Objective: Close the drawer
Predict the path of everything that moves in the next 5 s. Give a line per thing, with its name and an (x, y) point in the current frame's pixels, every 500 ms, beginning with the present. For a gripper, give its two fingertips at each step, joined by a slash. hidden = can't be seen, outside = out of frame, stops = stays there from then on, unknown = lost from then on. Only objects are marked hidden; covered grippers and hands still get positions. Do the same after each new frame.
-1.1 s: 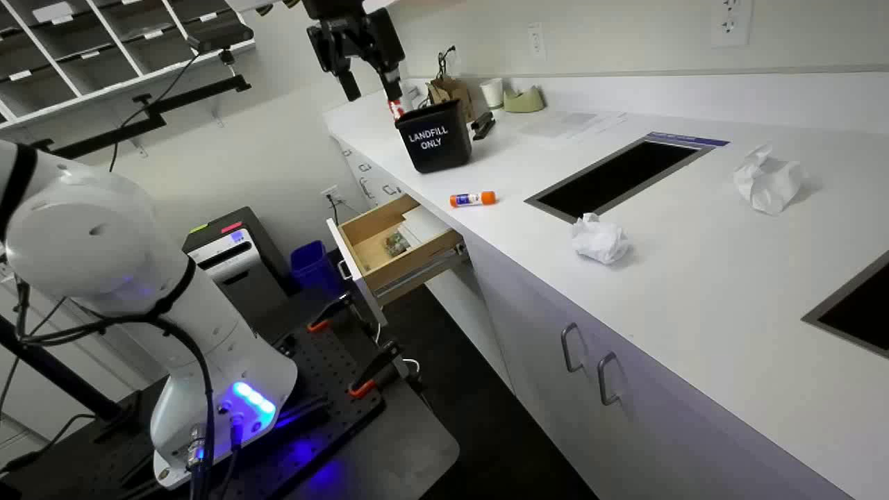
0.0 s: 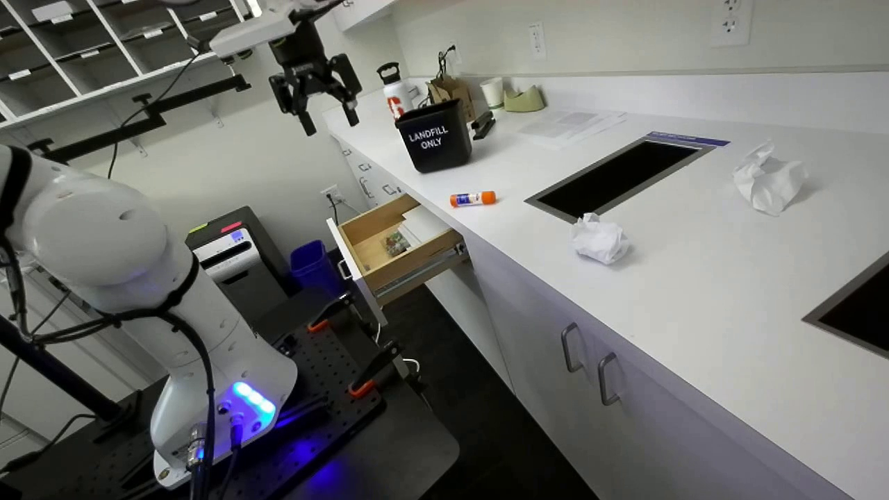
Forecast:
gripper: (356, 124)/(317, 133) (310, 165)/(269, 179) (305, 167)/(265, 182) (293, 173)/(258, 192) (276, 202)/(245, 222) (269, 215)/(248, 231) (261, 246)/(258, 250) (274, 265)/(274, 265) (287, 253)/(287, 253) (306, 255)/(306, 255) (327, 267)/(327, 267)

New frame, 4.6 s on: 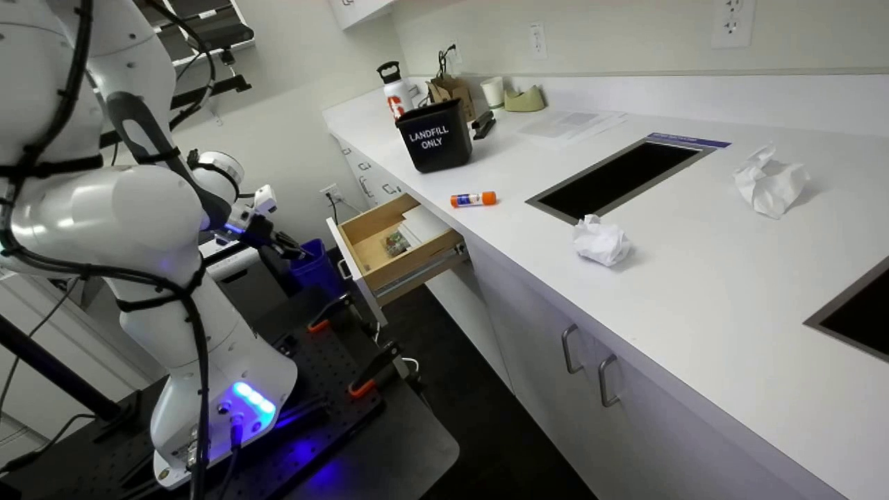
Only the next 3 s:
wooden drawer with white front: (396, 253) (397, 252) (402, 249) (422, 239) (443, 227) (456, 219) (456, 219)
gripper: (310, 259)/(310, 259) (331, 266)/(331, 267) (349, 259)/(349, 259) (372, 246)/(372, 246) (399, 226)/(399, 226) (413, 219)/(413, 219) (370, 218)/(370, 218)

